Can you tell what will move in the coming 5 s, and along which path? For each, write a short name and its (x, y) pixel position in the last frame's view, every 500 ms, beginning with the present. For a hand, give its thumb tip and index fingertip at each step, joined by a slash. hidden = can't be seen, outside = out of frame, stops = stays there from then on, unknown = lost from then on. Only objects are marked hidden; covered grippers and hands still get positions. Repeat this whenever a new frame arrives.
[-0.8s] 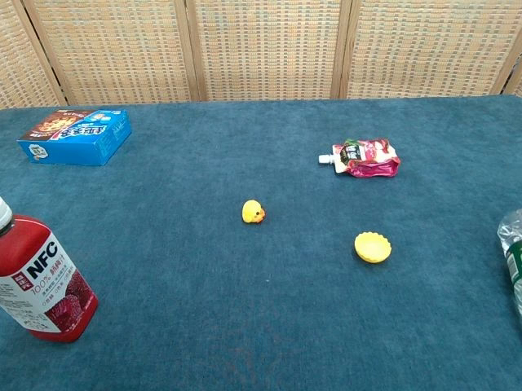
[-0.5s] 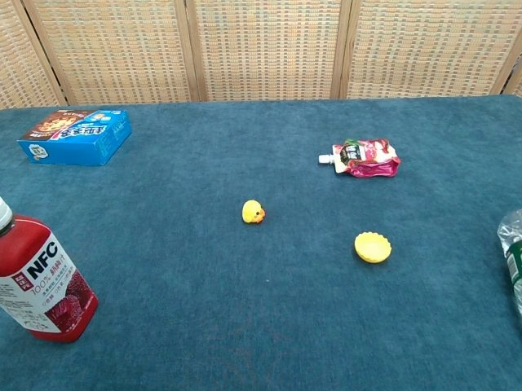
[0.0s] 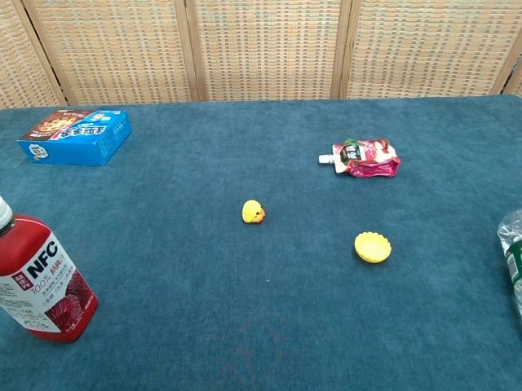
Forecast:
small yellow rubber duck: (254, 212) (254, 212) (254, 212) (254, 212) (254, 212) (254, 212) (256, 215) (255, 213) (275, 200) (321, 200) (343, 216)
right robot hand: outside outside (422, 172)/(390, 102) (306, 198)/(282, 160) (262, 219)/(241, 187) (257, 223)/(239, 195) (260, 227)/(246, 204) (260, 225)/(248, 203) (280, 211)/(268, 189) (326, 212)/(314, 189) (349, 228)/(335, 204)

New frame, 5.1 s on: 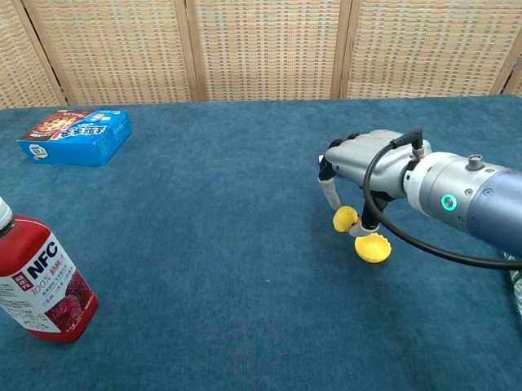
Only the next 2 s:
small yellow rubber duck: (346, 219) (359, 226) (369, 234) (372, 242) (372, 244)
right robot hand: (352, 231)/(338, 208) (365, 238)/(350, 215) (375, 246)/(360, 224) (379, 249)/(357, 221) (388, 211)/(354, 168)

